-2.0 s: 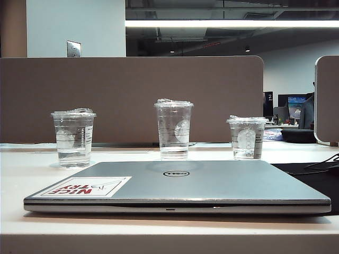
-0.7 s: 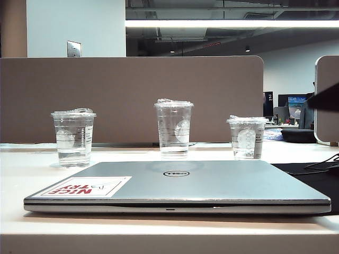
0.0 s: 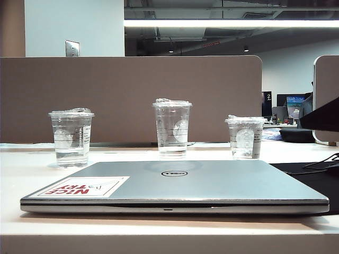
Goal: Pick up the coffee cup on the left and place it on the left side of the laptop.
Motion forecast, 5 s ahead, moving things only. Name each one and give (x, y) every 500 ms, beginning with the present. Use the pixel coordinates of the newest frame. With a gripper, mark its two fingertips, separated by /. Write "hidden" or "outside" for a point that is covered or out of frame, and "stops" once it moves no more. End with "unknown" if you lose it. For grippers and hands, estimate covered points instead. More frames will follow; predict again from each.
robot's left gripper: outside outside outside/(13, 91) (29, 146)/(54, 143) (48, 159)/(77, 155) (57, 158)/(85, 157) (69, 159)/(95, 159) (69, 159)/(95, 160) (68, 159)/(92, 160) (72, 158)/(87, 159) (79, 158)/(93, 159)
robot's right gripper: (305, 122)/(305, 122) (305, 122)/(305, 122) (305, 122)/(305, 122) (304, 129)/(304, 129) (304, 132)/(304, 132) stops

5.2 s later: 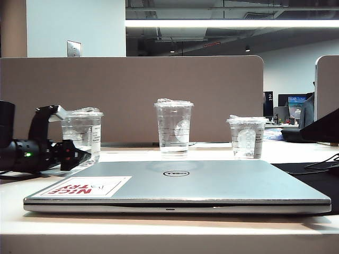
clear plastic coffee cup: (82, 137) (62, 140) (43, 143) (32, 145) (40, 144) stops
robot's left gripper: (77, 159)/(90, 159) (54, 166)/(70, 166) (35, 172)/(52, 171) (22, 177)/(41, 177) (17, 180)/(44, 180) (13, 171)/(43, 167) (22, 152)/(33, 147) (30, 99)/(31, 98) (5, 32)/(6, 31) outside outside
robot's right gripper: (304, 134)/(304, 134) (304, 134)/(304, 134) (304, 134)/(304, 134) (304, 133)/(304, 133) (304, 133)/(304, 133) (304, 133)/(304, 133) (305, 124)/(305, 124) (312, 113)/(312, 113) outside outside outside

